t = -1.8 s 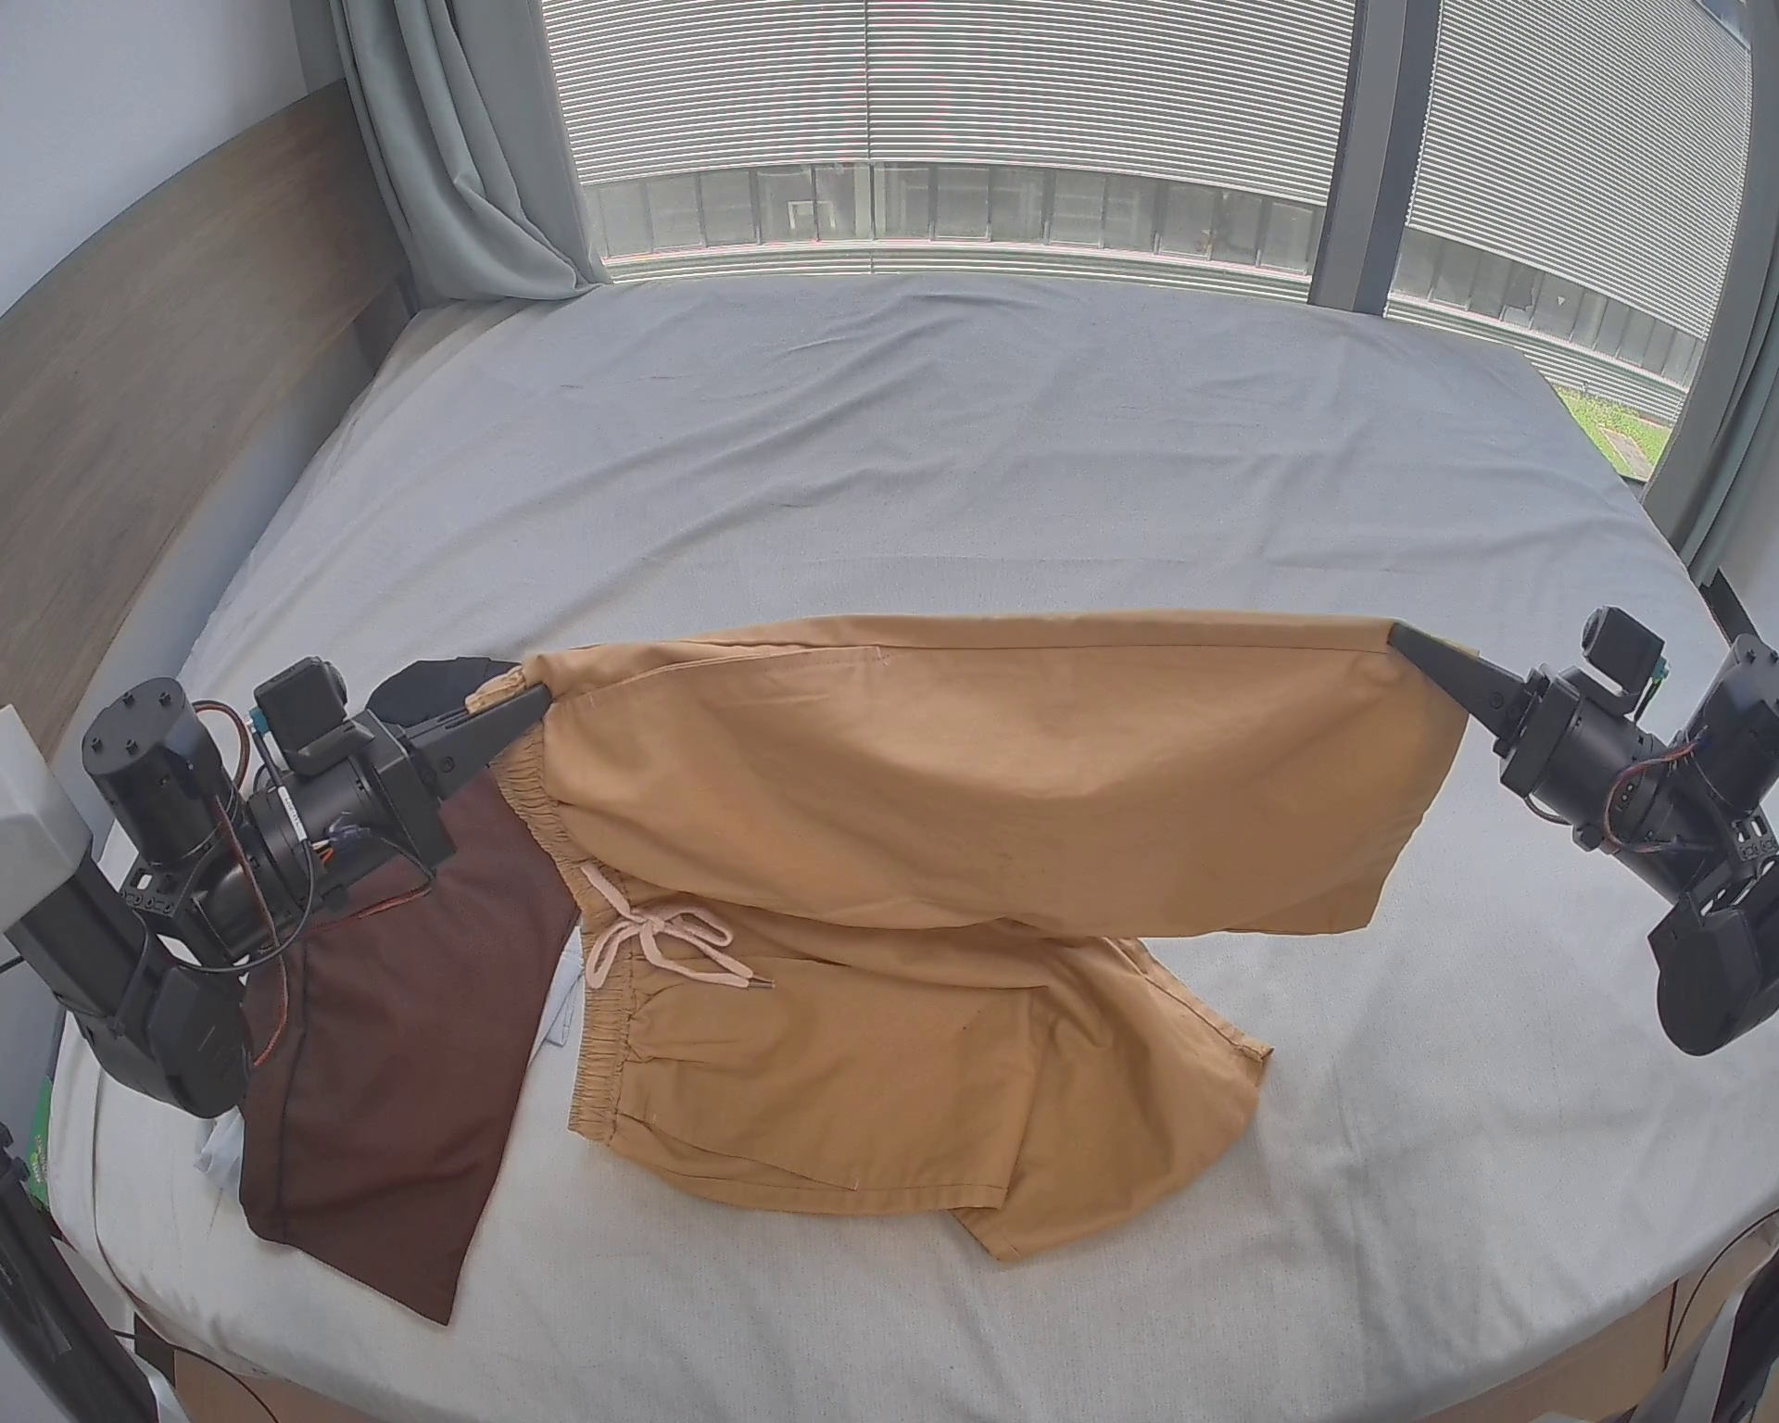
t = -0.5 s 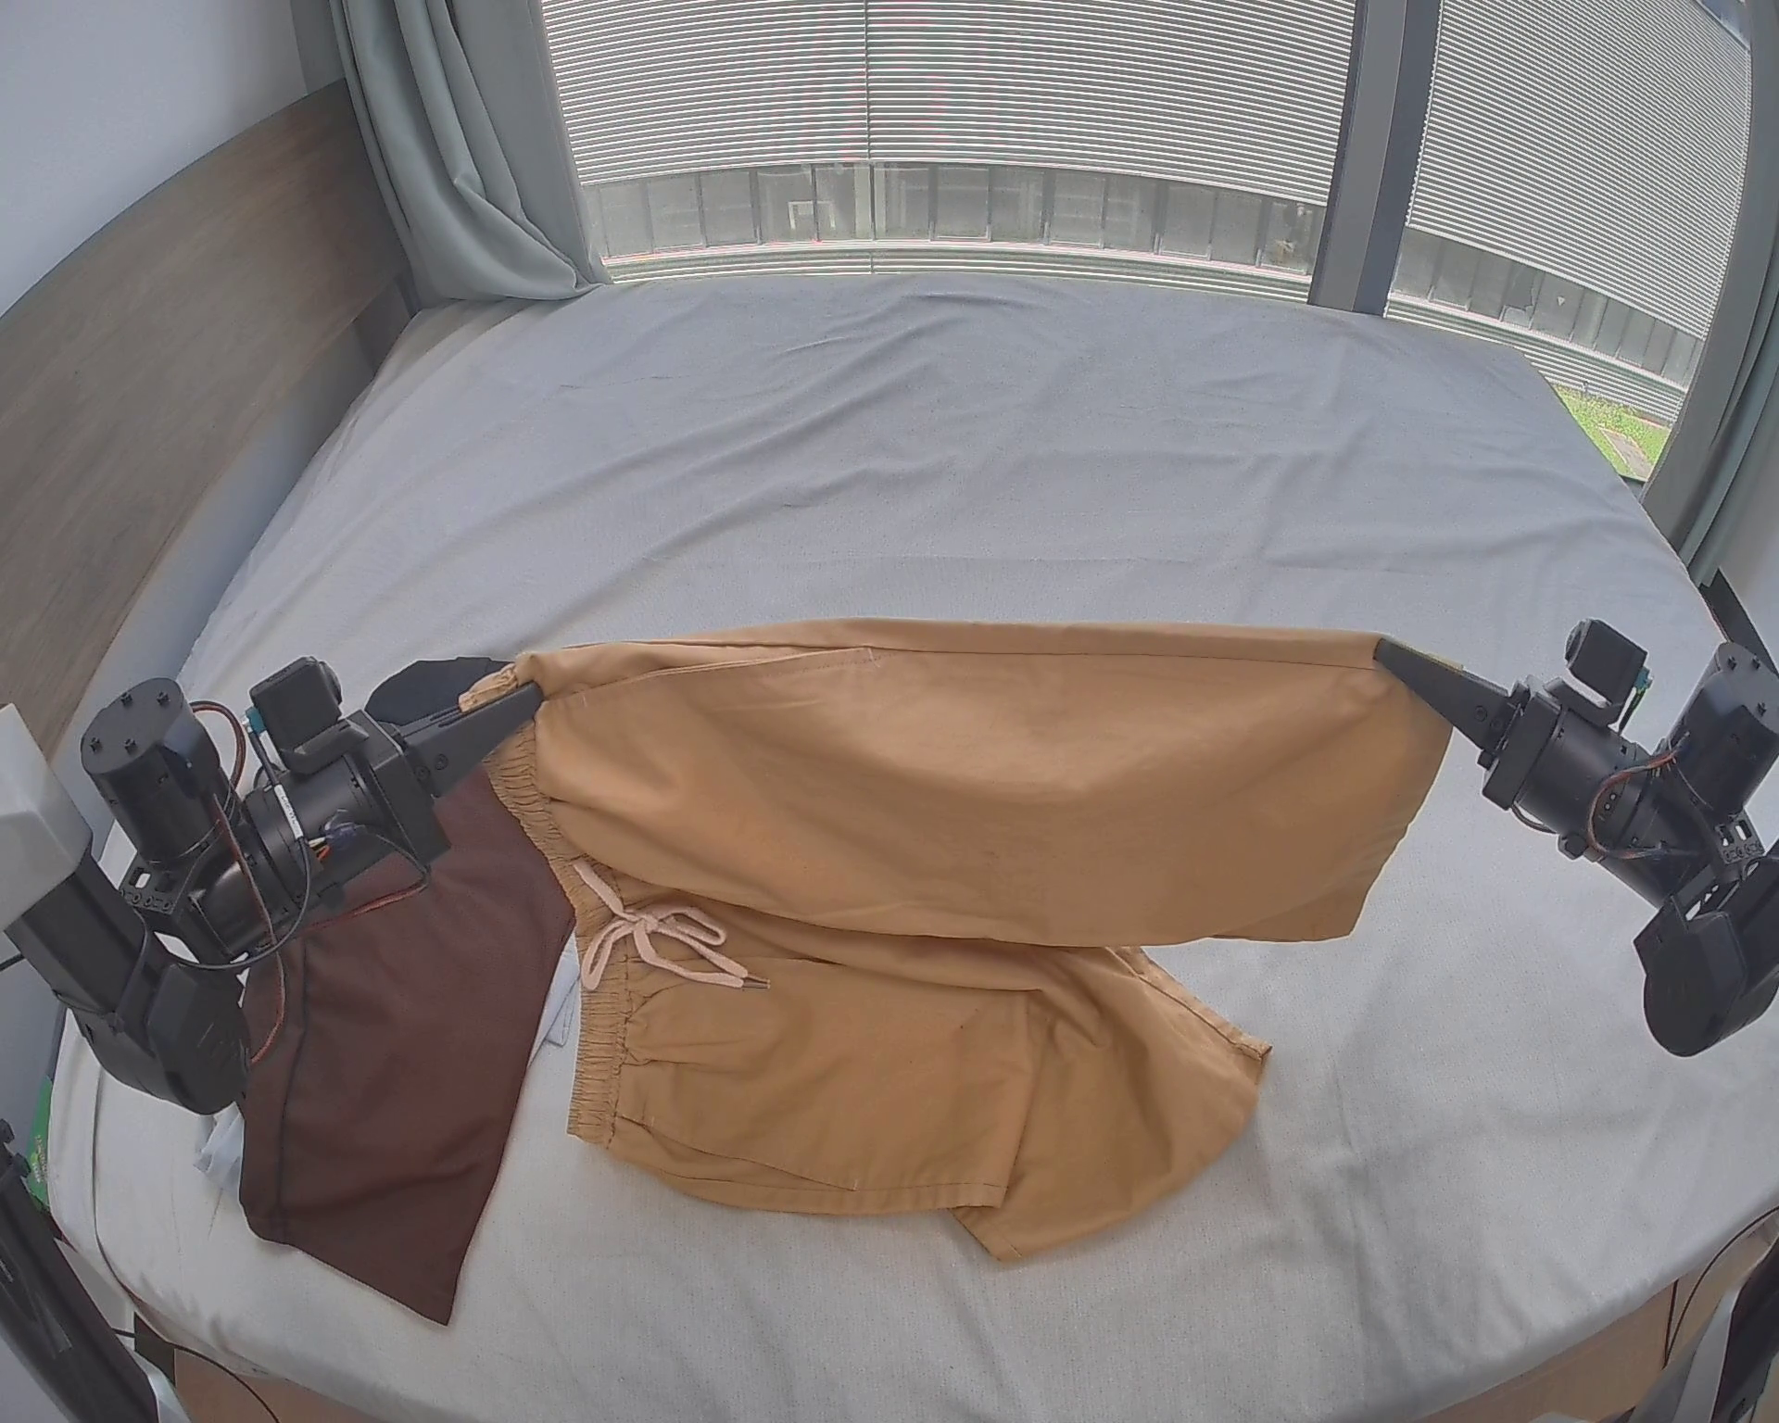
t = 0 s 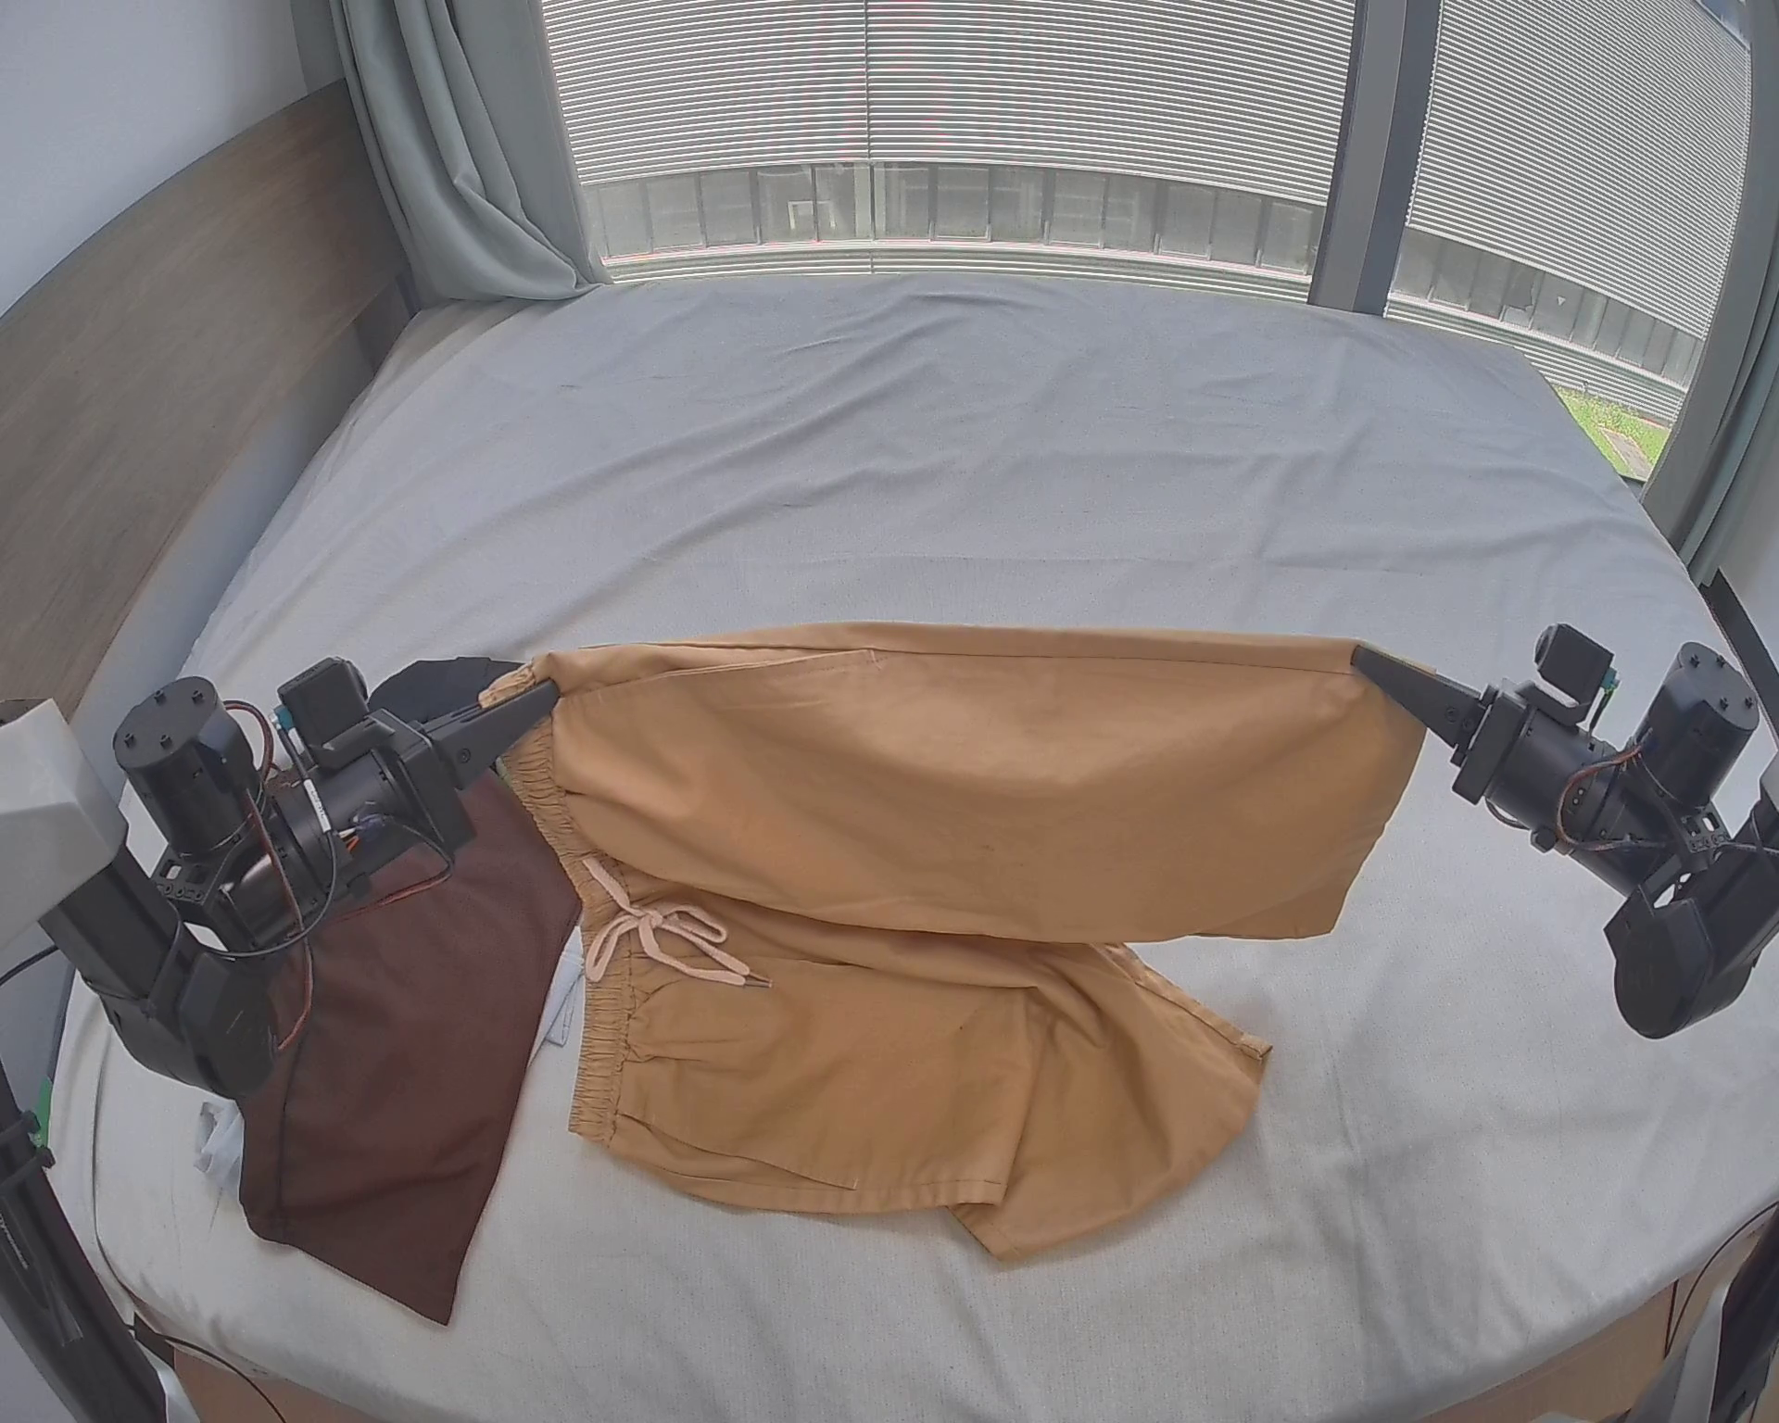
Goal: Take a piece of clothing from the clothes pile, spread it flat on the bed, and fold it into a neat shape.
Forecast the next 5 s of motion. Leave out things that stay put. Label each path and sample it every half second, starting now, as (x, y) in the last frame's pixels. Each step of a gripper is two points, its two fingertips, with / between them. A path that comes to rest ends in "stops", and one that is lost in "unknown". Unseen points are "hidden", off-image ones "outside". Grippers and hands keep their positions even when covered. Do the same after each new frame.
tan drawstring shorts: (939, 895) (934, 889) (931, 893) (930, 894) (928, 898) (928, 909) (928, 912) (929, 918) (931, 936) stops
robot's left gripper: (545, 692)/(549, 693) (559, 677)/(564, 678) (570, 663)/(575, 663) (579, 659)/(584, 659) (587, 656)/(592, 656) (612, 666)/(617, 666) (617, 668)/(622, 667) (609, 679)/(642, 676) (591, 686)/(665, 675) (582, 719)/(657, 707) (557, 734)/(622, 733)
robot's right gripper: (1362, 650)/(1363, 649) (1334, 636)/(1336, 636) (1306, 643)/(1309, 643) (1293, 613)/(1295, 613) (1270, 618)/(1272, 618) (1255, 624)/(1257, 625) (1241, 618)/(1243, 619) (1236, 622)/(1242, 622) (1210, 640)/(1254, 646) (1211, 674)/(1258, 681) (1209, 692)/(1264, 689)

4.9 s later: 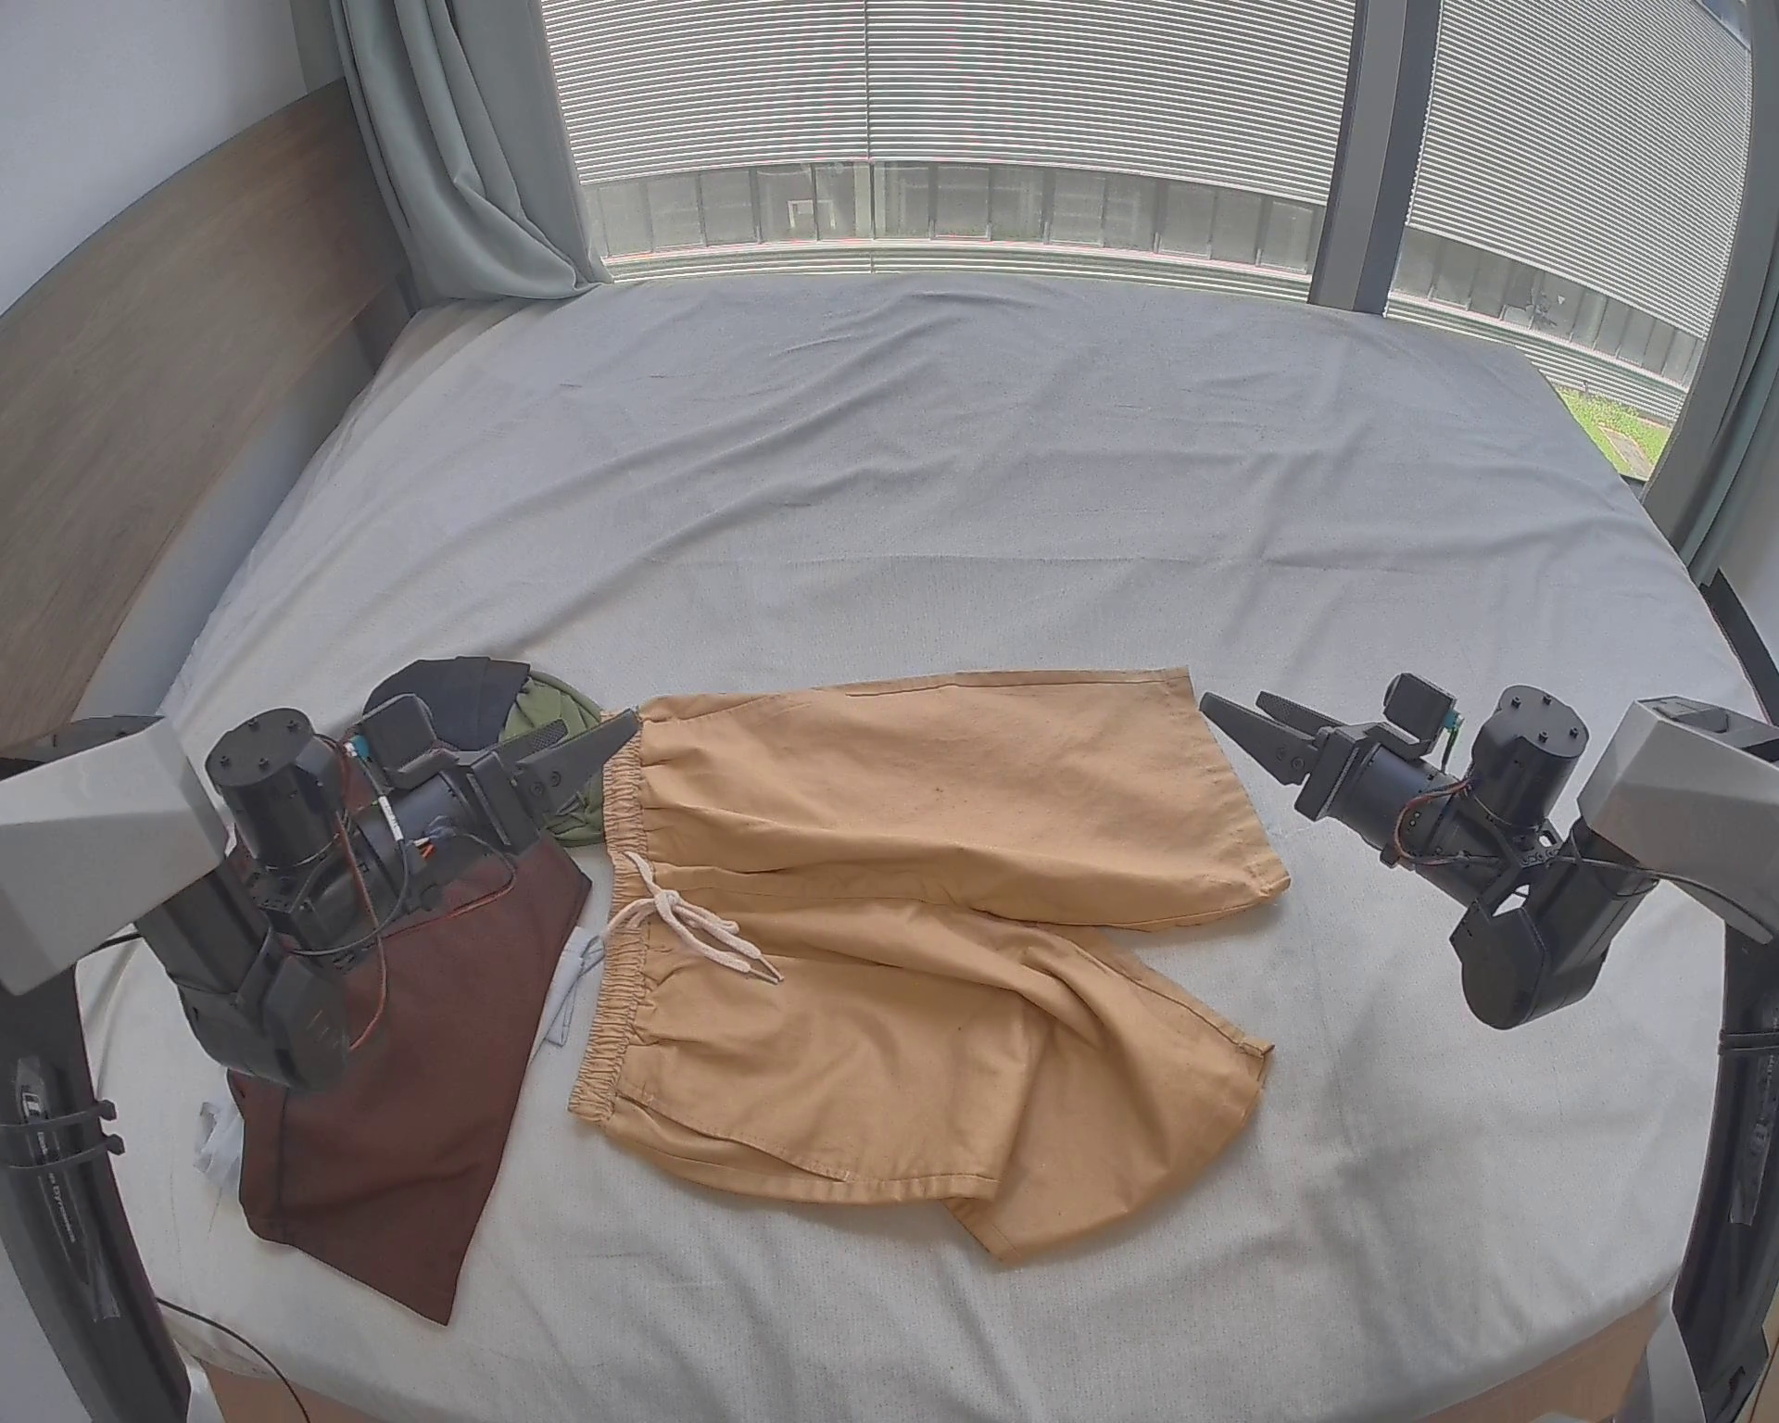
robot's left gripper: (564, 730)/(632, 726) (520, 740)/(573, 750) (520, 774)/(578, 818) (530, 809)/(595, 883) (541, 846)/(603, 946) (553, 861)/(611, 989) (561, 886)/(605, 1024) (563, 907)/(607, 1044) stops
robot's right gripper: (1208, 697)/(1263, 695) (1229, 711)/(1281, 706) (1246, 731)/(1297, 721) (1230, 763)/(1282, 744) (1228, 823)/(1280, 800) (1212, 888)/(1267, 869) (1195, 945)/(1256, 919) (1207, 968)/(1269, 946) (1216, 1041)/(1281, 1029) (1214, 1072)/(1282, 1074) (1204, 1041)/(1266, 1062)

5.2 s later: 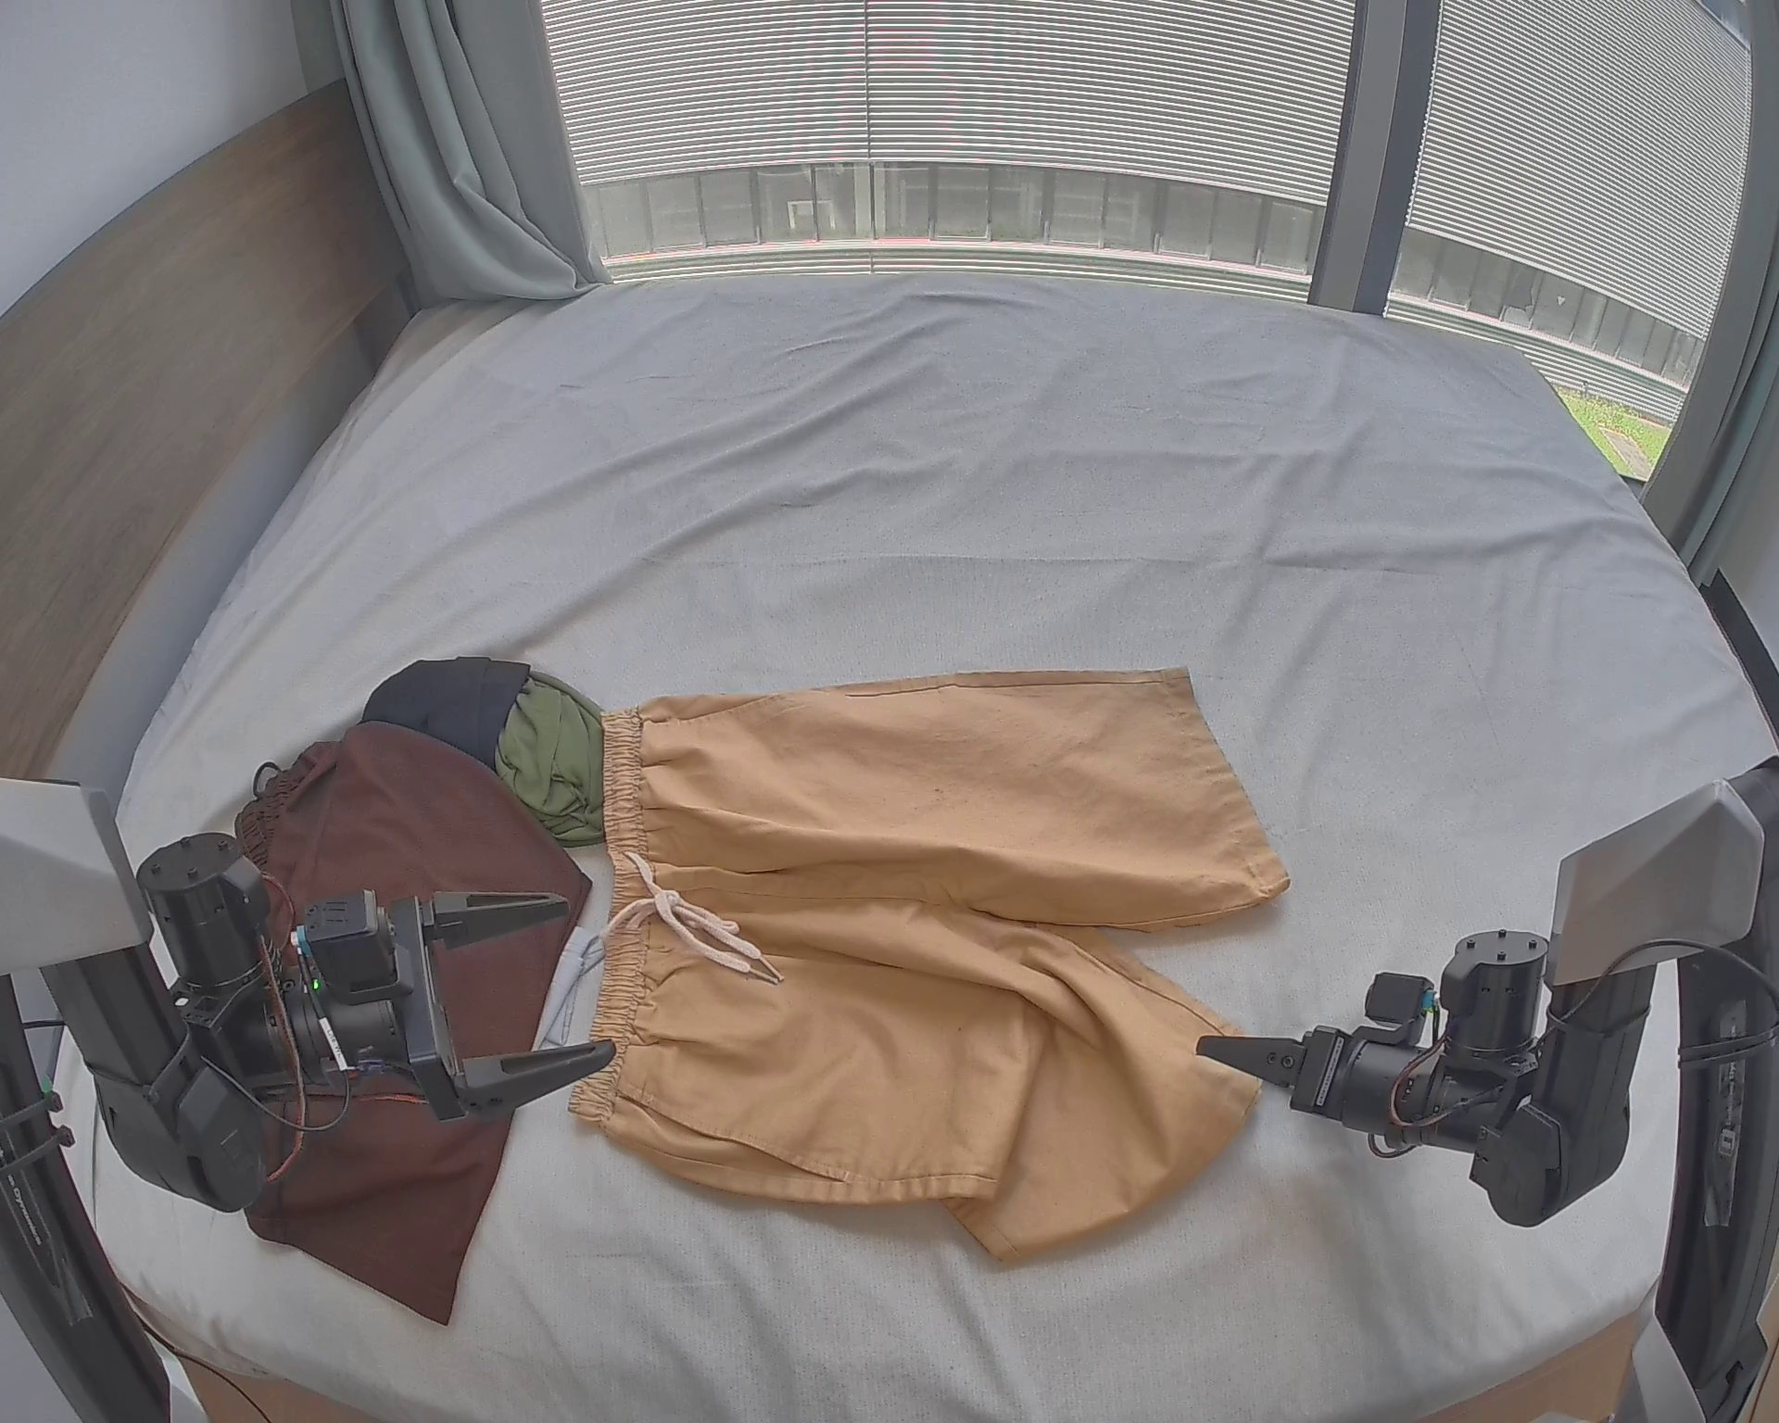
robot's right gripper: (1203, 1040)/(1260, 1061) (1233, 1042)/(1236, 1043) (1255, 936)/(1258, 938) (1264, 881)/(1268, 883) (1259, 862)/(1262, 864) (1224, 887)/(1287, 915) (1214, 973)/(1276, 993) (1183, 1003)/(1241, 1026) (1181, 1018)/(1233, 1039) (1219, 1000)/(1262, 1018) (1242, 1033)/(1289, 1034)

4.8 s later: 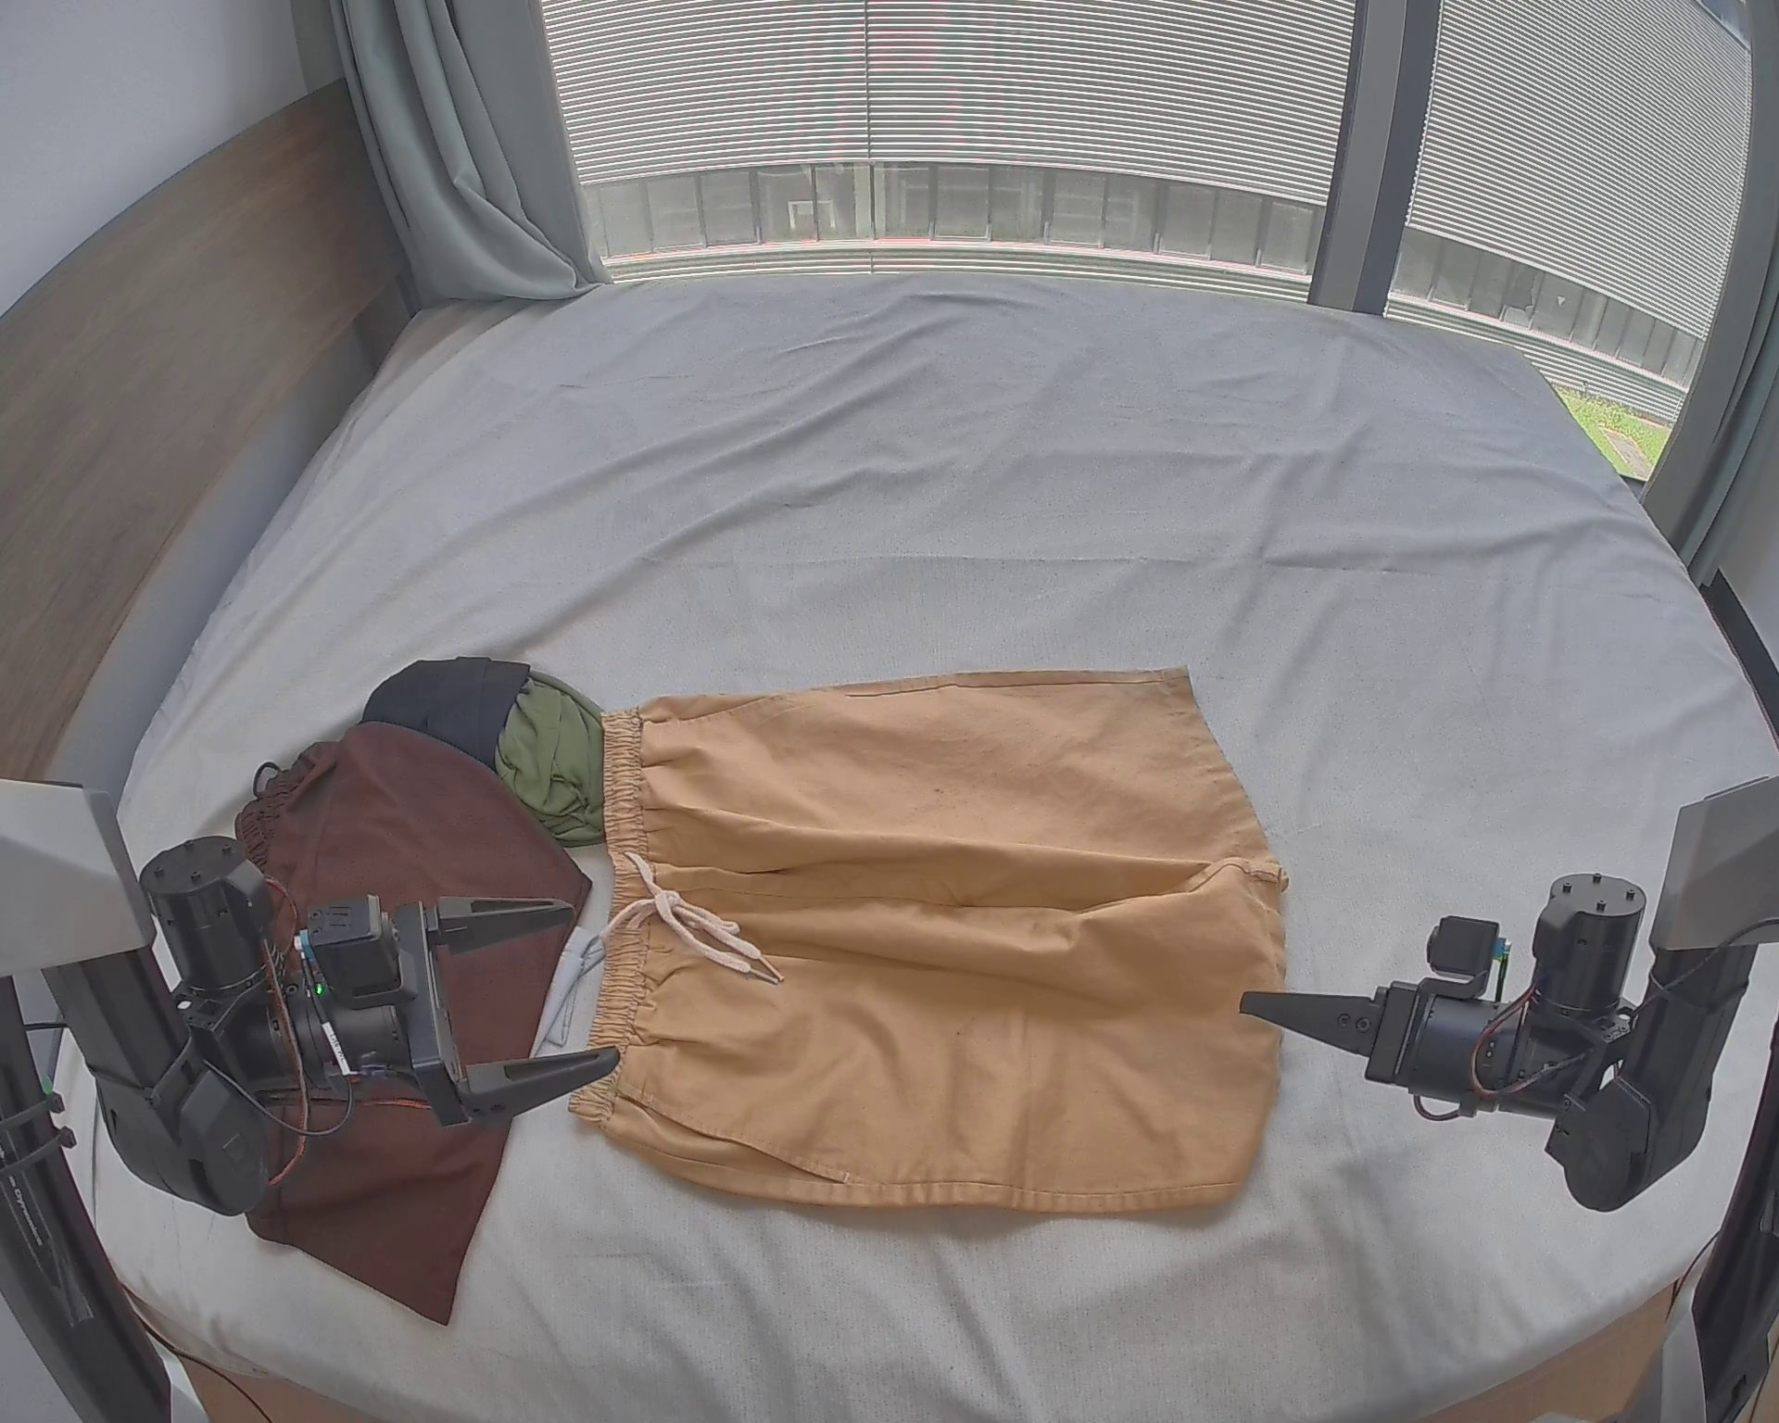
robot's right gripper: (1246, 996)/(1285, 1011) (1247, 1074)/(1299, 1066) (1213, 1084)/(1268, 1080) (1185, 1094)/(1237, 1093) (1215, 1090)/(1261, 1085) (1256, 1081)/(1304, 1072) (1250, 1147)/(1300, 1119) (1235, 1188)/(1279, 1145) (1228, 1197)/(1268, 1150) (1250, 1175)/(1253, 1172) (1251, 1173)/(1253, 1170)

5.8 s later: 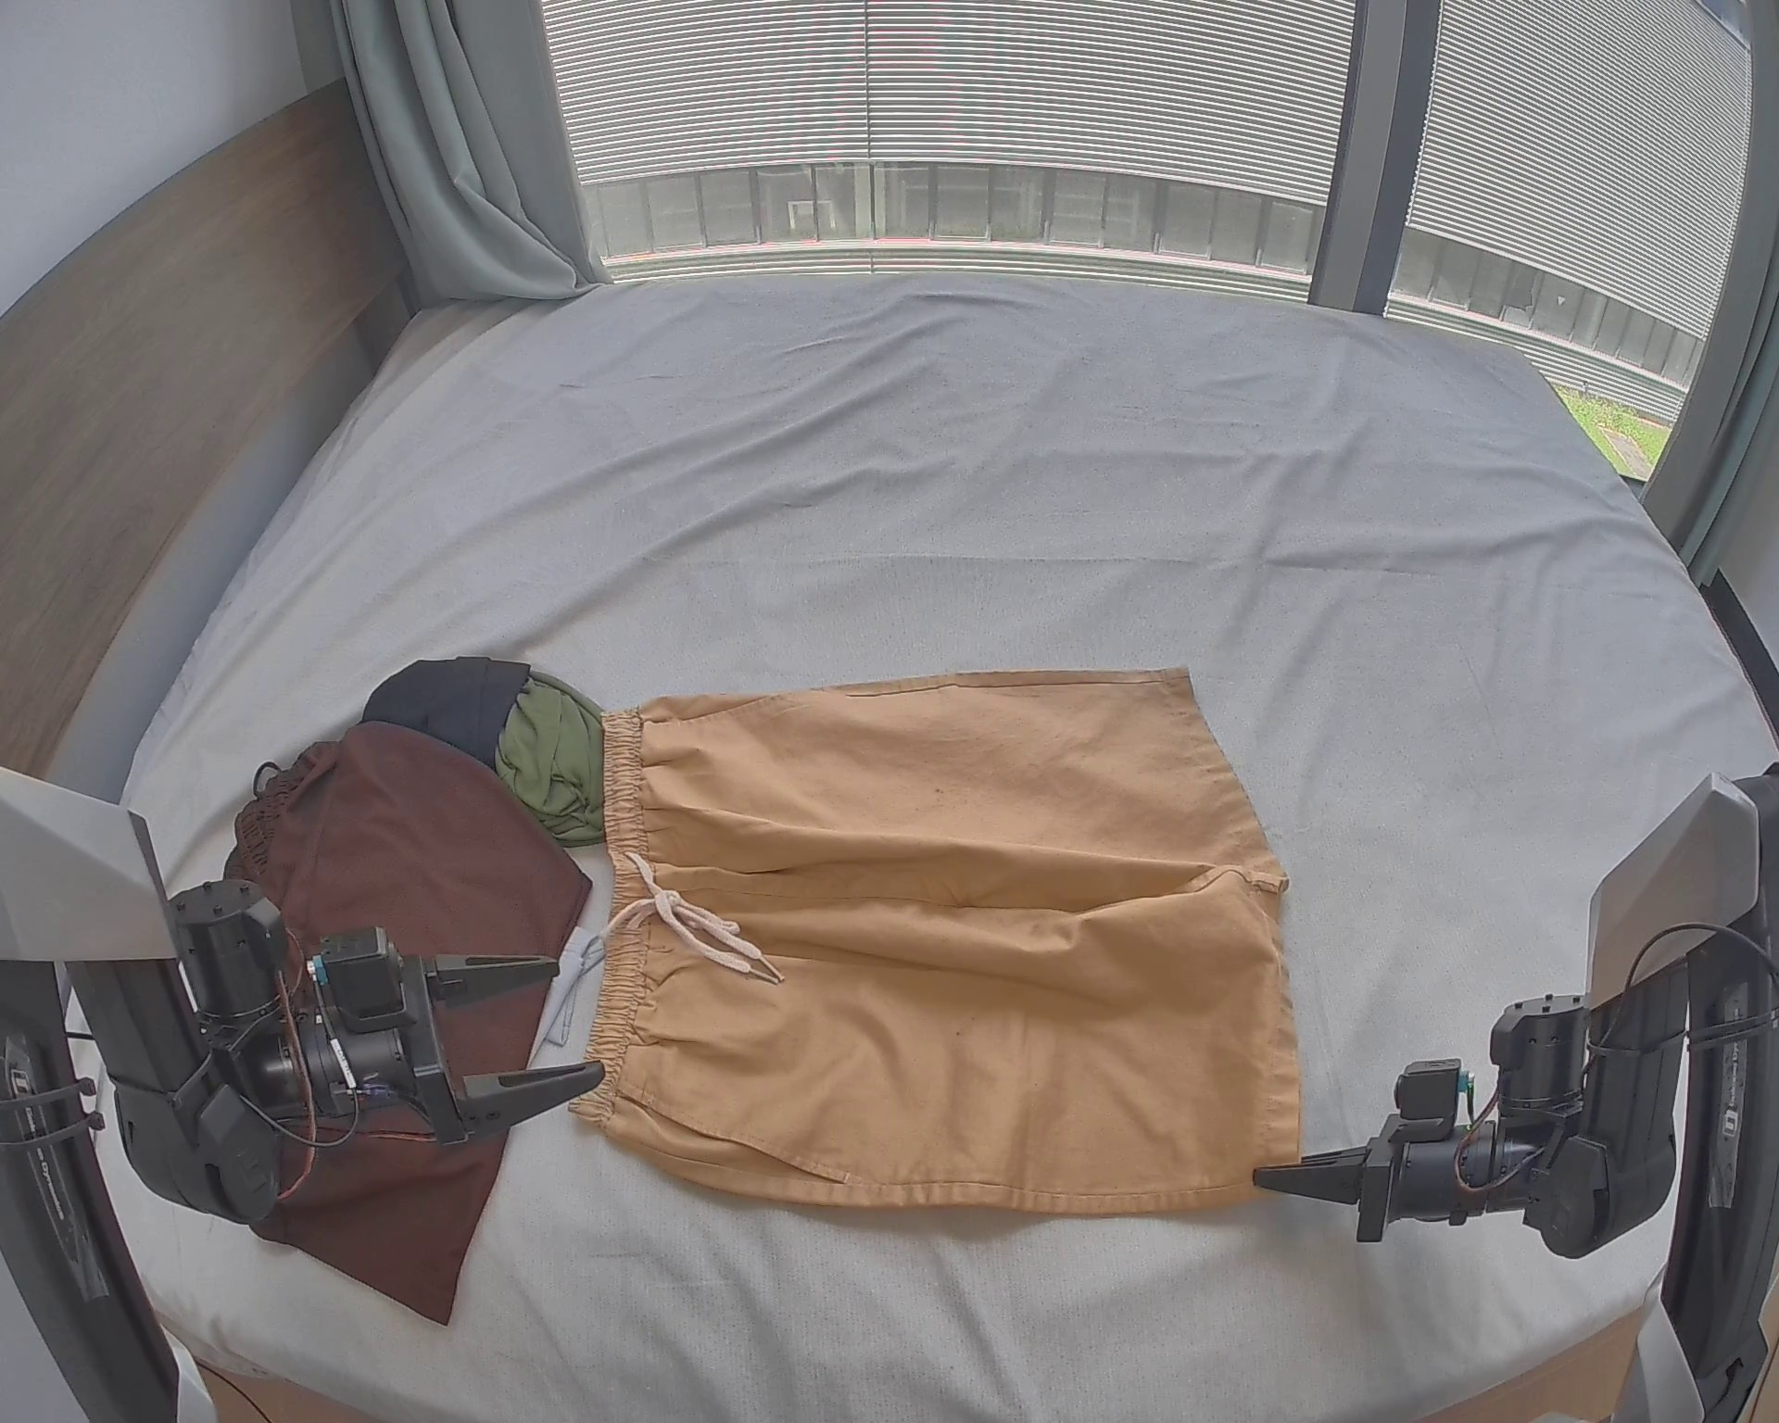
tan drawstring shorts: (945, 945) (945, 945) (945, 945) (945, 945) (945, 945) (945, 945) (945, 945) (945, 945) (947, 948) (949, 964) (951, 982)
robot's left gripper: (556, 970)/(598, 1070) (547, 1008)/(590, 1086) (540, 1058)/(586, 1112) (543, 1081)/(590, 1110) (552, 1097)/(601, 1121) (572, 1093)/(623, 1107) (584, 1094)/(637, 1108) (590, 1093)/(645, 1106) (616, 1101)/(620, 1102) (612, 1134)/(617, 1137) (610, 1157)/(615, 1160)
robot's right gripper: (1257, 1173)/(1260, 1170) (1258, 1171)/(1260, 1168) (1258, 1174)/(1260, 1171) (1257, 1177)/(1260, 1174) (1257, 1179)/(1259, 1176) (1258, 1178)/(1260, 1175) (1258, 1178)/(1260, 1175) (1260, 1177)/(1262, 1174) (1261, 1181)/(1264, 1178) (1273, 1204)/(1275, 1200) (1286, 1230)/(1288, 1227)

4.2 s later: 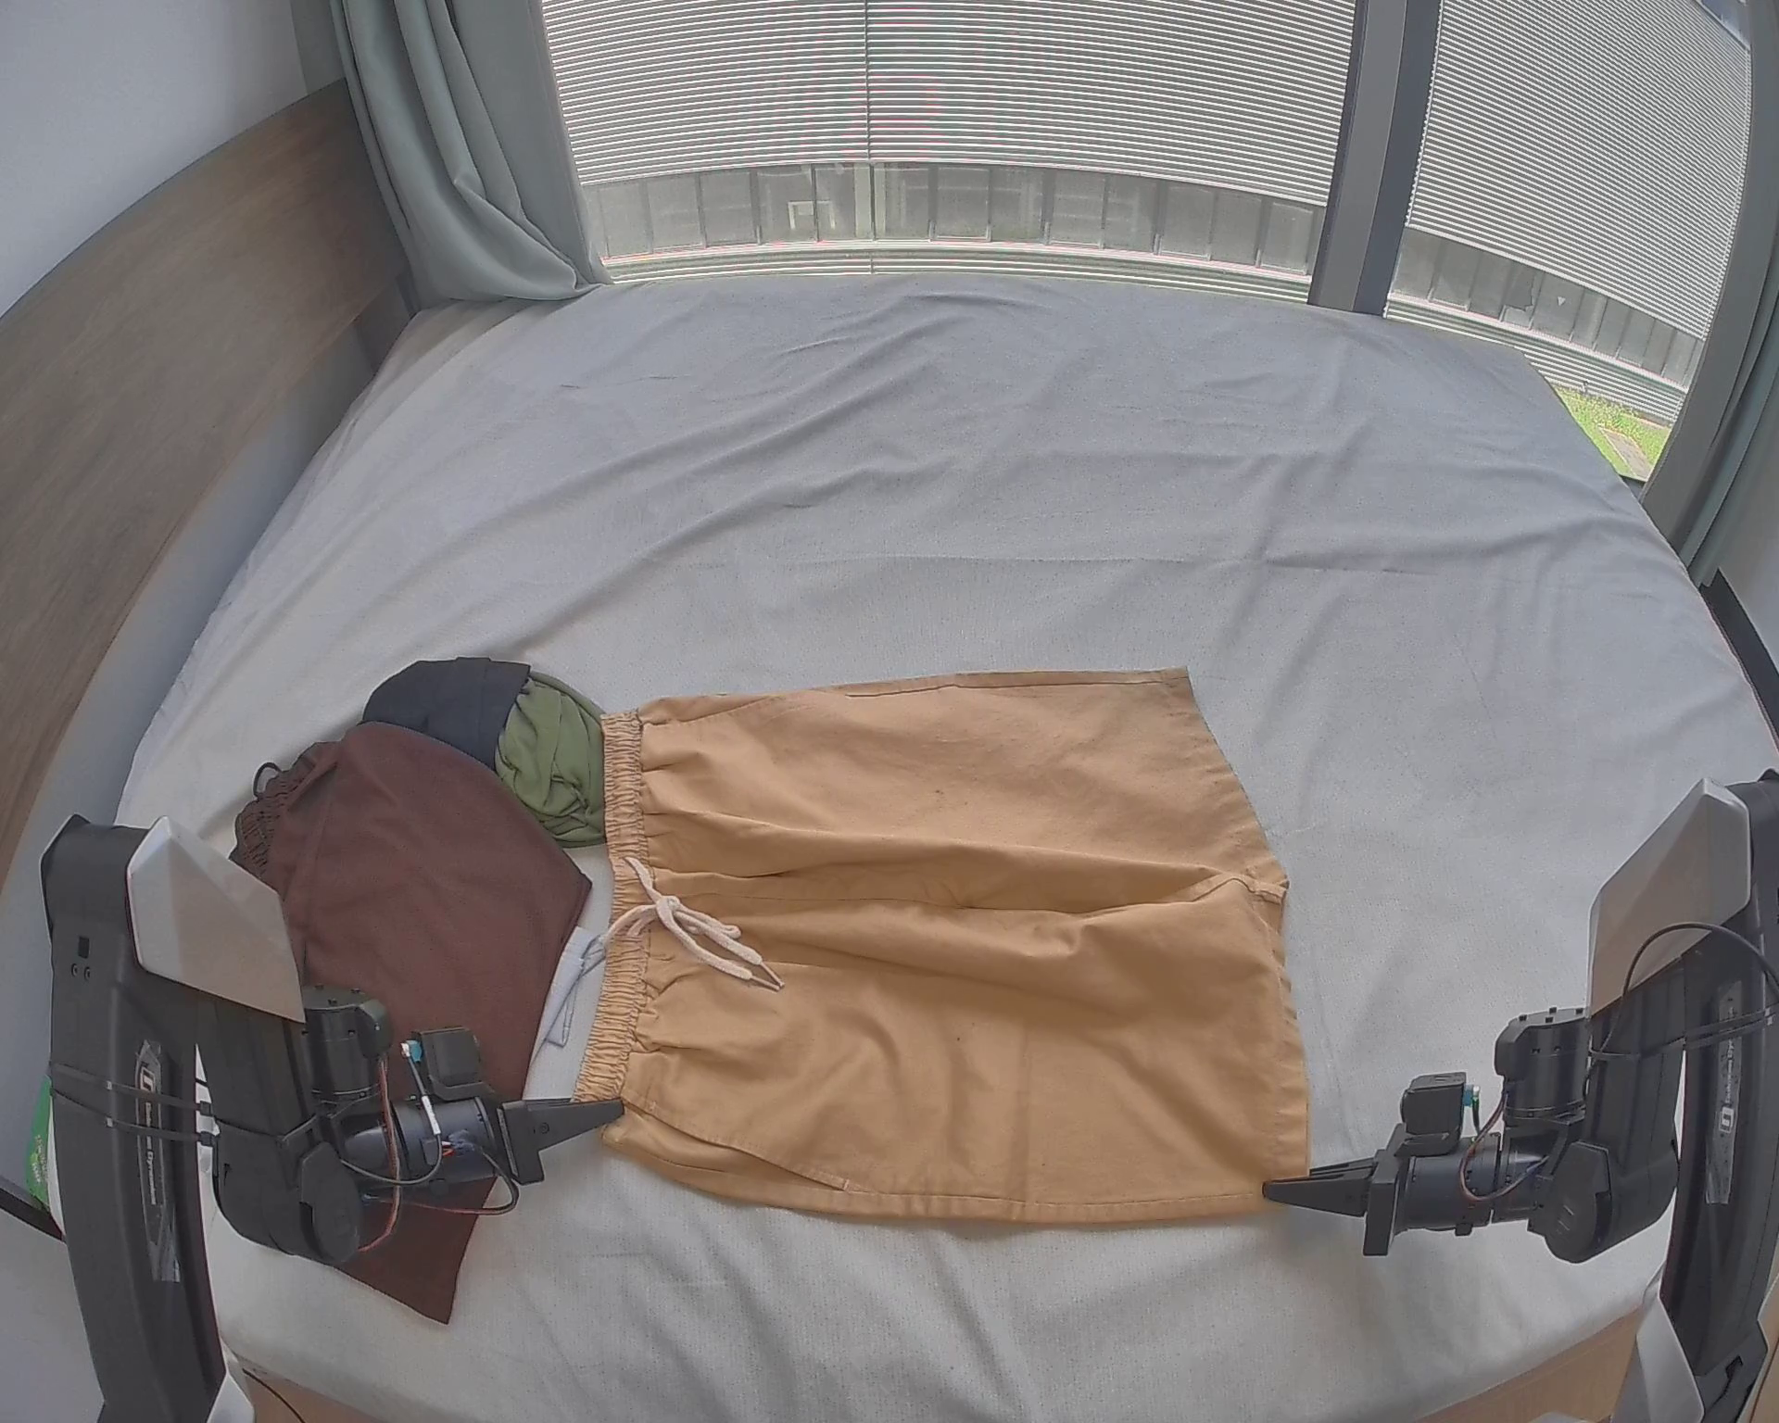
tan drawstring shorts: (948, 951) (950, 972) (951, 984) (951, 993) (951, 1003) (951, 1001) (951, 994) (951, 991) (951, 983) (950, 972) (949, 957)
robot's left gripper: (615, 1109)/(619, 1111) (613, 1150)/(618, 1153) (608, 1161)/(612, 1163) (607, 1175)/(611, 1178) (603, 1200)/(607, 1204) (604, 1188)/(608, 1192) (606, 1160)/(610, 1163) (604, 1145)/(608, 1148) (612, 1123)/(615, 1126) (606, 1086)/(609, 1088) (603, 1068)/(606, 1069)
robot's right gripper: (1266, 1186)/(1269, 1183) (1280, 1217)/(1282, 1214) (1286, 1233)/(1289, 1230) (1295, 1231)/(1297, 1228) (1297, 1247)/(1300, 1244) (1300, 1218)/(1302, 1214) (1302, 1197)/(1304, 1193) (1307, 1181)/(1309, 1178) (1310, 1139)/(1312, 1136) (1324, 1102)/(1325, 1099) (1335, 1074)/(1336, 1071)

